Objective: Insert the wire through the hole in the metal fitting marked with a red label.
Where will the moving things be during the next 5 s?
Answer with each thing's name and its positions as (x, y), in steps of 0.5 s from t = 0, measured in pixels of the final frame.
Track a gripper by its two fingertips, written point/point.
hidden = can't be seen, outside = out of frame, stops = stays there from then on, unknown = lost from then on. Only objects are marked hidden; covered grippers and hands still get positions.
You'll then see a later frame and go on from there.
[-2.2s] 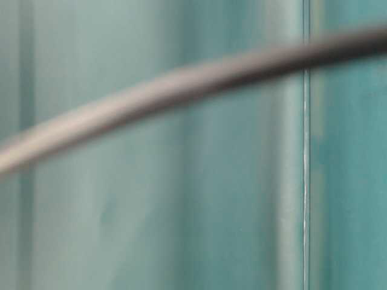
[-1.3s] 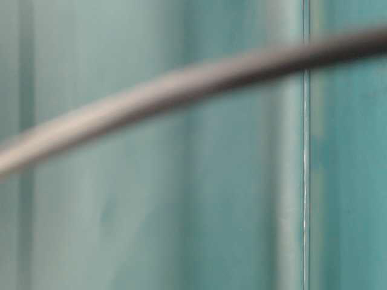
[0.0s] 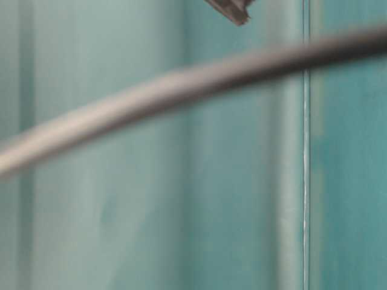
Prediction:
right gripper: (240, 25)/(249, 18) (284, 45)/(300, 26) (331, 52)/(355, 33) (361, 50)/(384, 34) outside outside outside outside outside outside outside
left gripper: outside outside (308, 282)/(317, 286) (333, 277)/(341, 283) stops

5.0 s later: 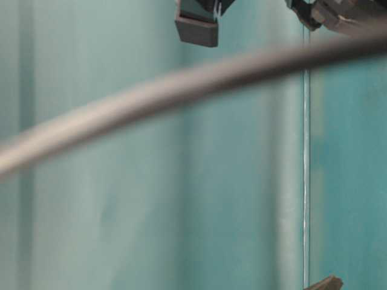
thin white wire: hidden (385, 66) (362, 92) (345, 94) (339, 77) (365, 62) hidden hidden hidden hidden hidden
right gripper: outside (381, 50)/(386, 47) (355, 52)/(366, 47) (339, 54)/(352, 47) (335, 30)/(347, 27) (362, 9)/(371, 9) outside outside outside outside outside
left gripper: (334, 276)/(342, 282) (326, 272)/(335, 278) (299, 270)/(307, 276) (287, 280)/(296, 284) outside outside outside outside outside outside outside

